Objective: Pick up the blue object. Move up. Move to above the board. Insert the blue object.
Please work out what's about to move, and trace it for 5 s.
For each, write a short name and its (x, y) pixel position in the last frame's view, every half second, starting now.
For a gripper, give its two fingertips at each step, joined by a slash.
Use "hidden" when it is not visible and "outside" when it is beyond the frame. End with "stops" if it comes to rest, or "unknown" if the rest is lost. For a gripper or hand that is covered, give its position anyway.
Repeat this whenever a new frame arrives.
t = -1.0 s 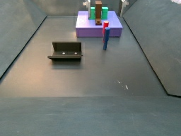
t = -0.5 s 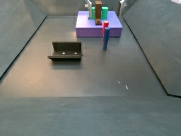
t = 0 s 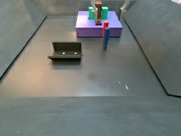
blue peg: (106, 38) (106, 38) (106, 38) (106, 38) (110, 37) (111, 36) (112, 34) (113, 23) (117, 4) hidden hidden
gripper: (97, 20)/(118, 21) (99, 29)/(119, 29) (99, 33)/(119, 34) (100, 36)/(119, 37) (105, 36)/(114, 36) (105, 35)/(113, 35) (106, 34)/(115, 35) (107, 24)/(117, 24) outside outside outside

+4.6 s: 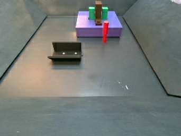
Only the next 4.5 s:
blue peg: hidden hidden hidden hidden (108, 5) (103, 6) (98, 8) (100, 11) (98, 15) (98, 19)
gripper: outside outside outside outside outside (97, 2)/(105, 2) (94, 7)/(102, 7) (95, 9)/(103, 9) (94, 13)/(101, 13) (94, 18)/(101, 18)

